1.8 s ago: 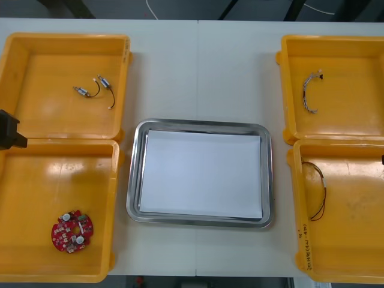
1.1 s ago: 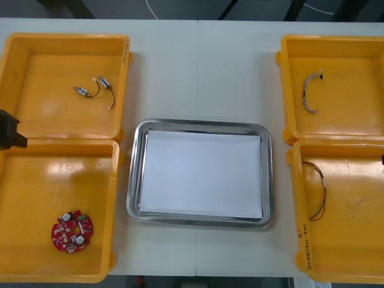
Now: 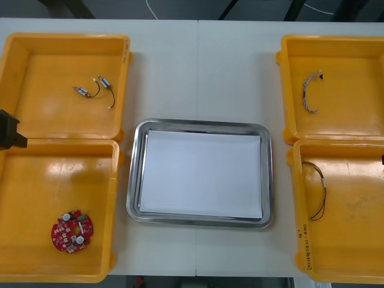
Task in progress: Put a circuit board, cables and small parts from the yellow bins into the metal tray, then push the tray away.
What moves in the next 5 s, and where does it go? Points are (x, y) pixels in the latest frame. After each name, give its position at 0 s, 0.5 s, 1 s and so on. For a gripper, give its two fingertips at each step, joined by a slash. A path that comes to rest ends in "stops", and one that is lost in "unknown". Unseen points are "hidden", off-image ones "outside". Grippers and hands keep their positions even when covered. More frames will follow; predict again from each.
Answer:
robot's left gripper: (24, 145)/(0, 149) (24, 145)/(0, 149) (24, 145)/(0, 149) (23, 154)/outside (15, 165)/outside (24, 176)/(4, 169) (44, 191)/(27, 179) (53, 202)/(41, 186) (61, 215)/(51, 198) (67, 222)/(57, 206) (70, 222)/(61, 206)
robot's right gripper: (383, 161)/outside (383, 161)/outside (383, 161)/outside (383, 162)/outside outside (378, 177)/outside (351, 176)/(373, 179) (328, 179)/(348, 180) (322, 182)/(341, 184) (316, 187)/(335, 190) (315, 185)/(334, 188)

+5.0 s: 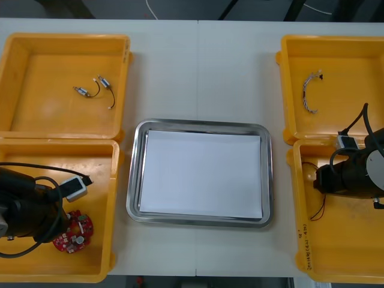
red round circuit board: (72, 232) (71, 229) (68, 224) (52, 208) (54, 192) (84, 187) (124, 187) (158, 188) (161, 191) stops
red, black and yellow cable: (320, 188) (320, 188) (320, 188) (320, 188) (324, 186) (340, 180) (360, 174) (377, 168) (380, 161) (377, 158) (374, 156)
robot's left gripper: (70, 222)/(61, 206) (70, 216)/(67, 210) (66, 215)/(63, 210) (47, 195)/(43, 190) (45, 182)/(40, 177) (76, 169)/(70, 165) (126, 171)/(120, 168) (149, 181)/(142, 179) (153, 184)/(147, 182) (154, 185)/(147, 182) (159, 187)/(141, 180)
robot's right gripper: (315, 185)/(334, 188) (313, 185)/(332, 188) (314, 187)/(332, 190) (315, 187)/(332, 190) (323, 188)/(324, 188) (349, 179)/(350, 179) outside outside outside outside outside

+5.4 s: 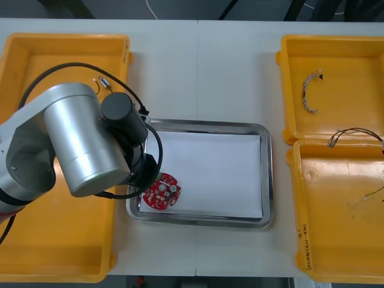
red, black and yellow cable: (371, 154) (337, 140) (293, 141) (262, 154) (247, 167) (235, 178) (230, 185) (229, 189) stops
small silver solenoid with wire: (85, 91) hidden (85, 91) (85, 91) (85, 91) (85, 91) (85, 91) (85, 91) (85, 93) (80, 94) (73, 90)
robot's left gripper: (146, 176)/(125, 170) (114, 140)/(92, 140) (73, 118)/(51, 124) (61, 99)/(40, 106) (72, 79)/(53, 86) (79, 79)/(63, 87) (87, 83)/(71, 91) (90, 89)/(75, 98) (88, 93)/(83, 96) (85, 98)/(80, 101) (70, 92)/(64, 93)
robot's right gripper: outside (345, 139)/(345, 139) (298, 139)/(298, 138) (267, 149)/(267, 149) (246, 163)/(246, 163) (238, 171)/(238, 171) (229, 179)/(229, 178) (229, 189)/(230, 179) (229, 190)/(231, 170) (238, 174)/(241, 152) (265, 134)/(273, 113)

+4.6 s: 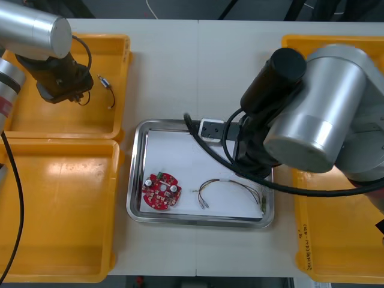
small silver solenoid with wire: (78, 95) (72, 88) (79, 86) (106, 100) (136, 122) (156, 141) (161, 149) (163, 153) (165, 156) stops
robot's left gripper: (81, 97)/(75, 100) (71, 90)/(65, 91) (85, 83)/(78, 84) (108, 97)/(101, 98) (145, 120)/(138, 120) (162, 141)/(155, 140) (164, 148)/(158, 147) (171, 150)/(152, 149) (165, 143)/(145, 144) (132, 115)/(111, 120) (102, 93)/(82, 103)
robot's right gripper: (238, 166)/(243, 144) (282, 122)/(291, 101) (329, 78)/(346, 62) (359, 65)/(380, 52) (374, 61)/outside (354, 61)/(378, 57) (324, 77)/(345, 76) (320, 84)/(340, 84) (315, 87)/(334, 89) (312, 93)/(330, 96) (307, 86)/(324, 89)

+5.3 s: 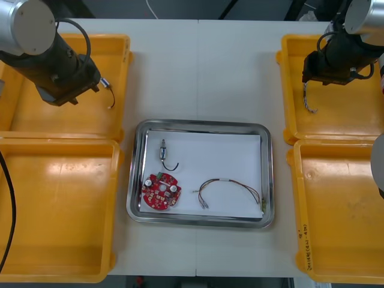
small silver solenoid with wire: (107, 88) (107, 88) (107, 88) (107, 88) (107, 88) (107, 88) (107, 88) (104, 88) (99, 91) (83, 88) (81, 81)
twisted black and white cable: (309, 91) (309, 91) (309, 91) (309, 91) (309, 91) (309, 91) (310, 93) (325, 89) (356, 68) (332, 56) (276, 86)
robot's left gripper: (95, 91)/(77, 102) (93, 78)/(79, 91) (90, 69)/(78, 82) (103, 68)/(90, 81) (110, 75)/(96, 86) (109, 79)/(96, 90) (110, 80)/(98, 89) (107, 83)/(102, 86) (101, 86)/(96, 89) (86, 83)/(81, 86) (86, 75)/(80, 78)
robot's right gripper: (304, 82)/(321, 85) (304, 91)/(321, 94) (298, 99)/(314, 102) (298, 102)/(314, 105) (298, 100)/(314, 103) (299, 101)/(313, 103) (305, 103)/(305, 103) (323, 96)/(323, 96) (352, 73)/(352, 73) (330, 62)/(330, 62) (281, 97)/(281, 96)

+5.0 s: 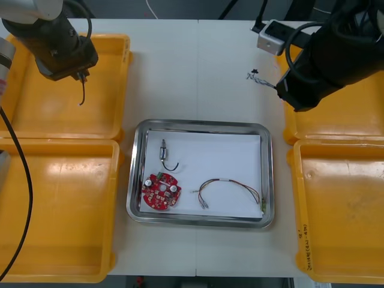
small silver solenoid with wire: (81, 81) (89, 82) (97, 83) (104, 84) (104, 84) (104, 84) (105, 83) (106, 83) (118, 88) (145, 110) (161, 124)
twisted black and white cable: (276, 86) (259, 107) (241, 128) (227, 145) (225, 148) (224, 148) stops
robot's left gripper: (86, 75)/(80, 78) (97, 72)/(91, 74) (108, 76)/(101, 78) (109, 77)/(103, 79) (109, 77)/(103, 79) (109, 77)/(103, 78) (111, 75)/(104, 77) (112, 76)/(106, 77) (124, 80)/(117, 81) (149, 100)/(142, 102) (174, 125)/(168, 127)
robot's right gripper: (281, 97)/(281, 96) (254, 122)/(255, 122) (236, 140)/(236, 140) (234, 151)/(234, 150) (234, 155)/(234, 155) (230, 158)/(231, 150) (227, 165)/(229, 148) (245, 155)/(247, 135) (270, 115)/(280, 97) (332, 108)/(352, 99) (383, 123)/outside

